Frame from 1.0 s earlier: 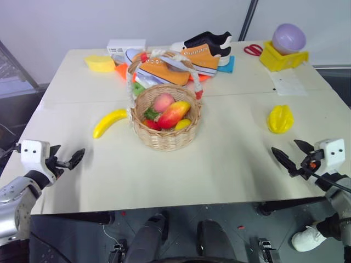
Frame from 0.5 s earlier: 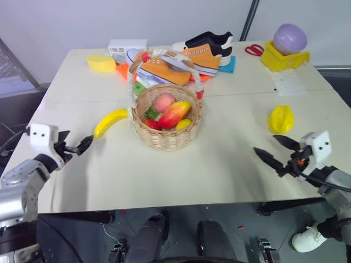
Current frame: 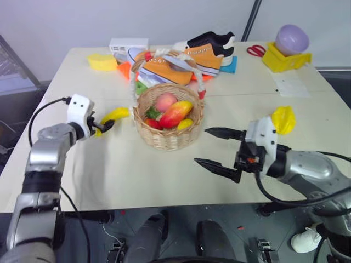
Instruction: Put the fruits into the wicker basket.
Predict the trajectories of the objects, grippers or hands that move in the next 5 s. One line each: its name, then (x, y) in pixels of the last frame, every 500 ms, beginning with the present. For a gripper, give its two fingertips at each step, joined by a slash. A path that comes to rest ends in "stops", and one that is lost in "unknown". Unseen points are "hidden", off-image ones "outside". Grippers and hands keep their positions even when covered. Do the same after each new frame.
yellow banana: (110, 120) (110, 120) (92, 121) (157, 104) (163, 105) (163, 106) (163, 106) (161, 107) (159, 108) (156, 103) (158, 99)
yellow starfruit: (280, 119) (280, 119) (280, 119) (280, 119) (280, 119) (280, 119) (278, 118) (236, 104) (166, 105) (160, 120) (159, 112)
left gripper: (114, 121)/(95, 112) (115, 123)/(103, 117) (92, 129)/(80, 123) (153, 111)/(142, 102) (166, 110)/(152, 95) (208, 147)/(200, 123) (207, 148)/(199, 125) (152, 135)/(143, 119) (141, 132)/(129, 117) (146, 127)/(133, 110) (150, 126)/(138, 109)
right gripper: (194, 159)/(205, 130) (189, 159)/(200, 129) (198, 151)/(211, 123) (208, 135)/(222, 110) (230, 122)/(252, 105) (273, 116)/(286, 114) (276, 124)/(281, 113) (239, 102)/(246, 97) (163, 101)/(169, 94) (185, 104)/(200, 83) (188, 89)/(198, 82)

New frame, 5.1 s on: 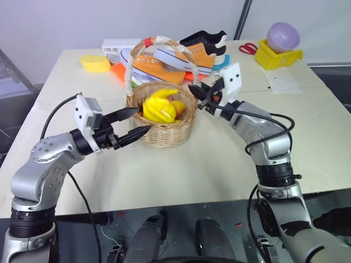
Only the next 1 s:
yellow banana: (158, 98) (231, 89) (272, 85)
yellow starfruit: (159, 110) (247, 99) (291, 97)
wicker basket: (162, 102) (244, 95) (286, 93)
left gripper: (151, 126)/(139, 108) (161, 125)/(150, 108) (160, 125)/(149, 110)
right gripper: (188, 85)/(197, 82) (277, 84)/(286, 84) (323, 102)/(341, 101)

